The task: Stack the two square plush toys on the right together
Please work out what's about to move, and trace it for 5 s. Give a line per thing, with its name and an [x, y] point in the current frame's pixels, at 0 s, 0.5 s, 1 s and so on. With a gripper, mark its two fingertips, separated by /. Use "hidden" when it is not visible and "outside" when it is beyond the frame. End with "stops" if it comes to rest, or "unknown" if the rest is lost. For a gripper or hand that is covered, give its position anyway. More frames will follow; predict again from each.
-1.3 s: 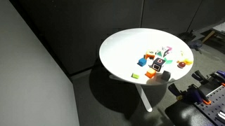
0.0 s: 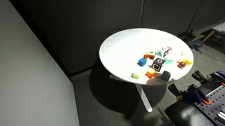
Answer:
gripper: outside outside outside/[219, 19] [207, 9]/[198, 14] [190, 12]/[181, 17] [175, 17]/[169, 22] [167, 24]/[164, 29] [162, 28]/[161, 33] [161, 28]/[160, 33] [161, 29]/[160, 33] [158, 33]/[157, 38]

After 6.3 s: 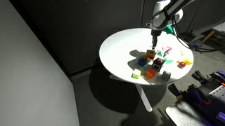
orange patterned plush cube: [150, 55] [150, 55] [150, 55] [150, 55] [150, 55] [150, 55] [151, 54] [153, 50] [155, 47] [160, 45] [163, 45]
gripper: [153, 44]/[153, 49] [152, 47]/[152, 53] [152, 49]/[152, 54] [151, 49]/[152, 54] [151, 50]/[151, 55] [151, 51]/[151, 55] [152, 52]/[152, 54] [153, 47]/[153, 49] [157, 43]/[156, 45] [162, 42]/[161, 43] [166, 41]/[164, 43]

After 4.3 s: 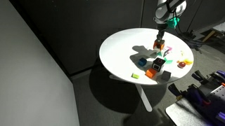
orange patterned plush cube: [159, 45] [162, 45] stops
gripper: [161, 42]/[159, 43] [165, 41]/[163, 43] [167, 41]/[166, 43] [167, 42]/[165, 43] [166, 43]/[165, 44] [168, 41]/[163, 44] [165, 41]/[160, 44] [165, 37]/[159, 41] [165, 34]/[160, 37] [161, 31]/[155, 35] [156, 33]/[149, 37]

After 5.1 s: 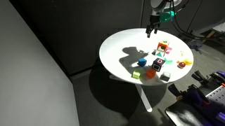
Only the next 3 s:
gripper: [155, 33]/[149, 37] [158, 35]/[151, 39] [163, 34]/[156, 39] [168, 32]/[160, 36] [171, 28]/[162, 33] [174, 25]/[165, 30] [175, 24]/[166, 29]

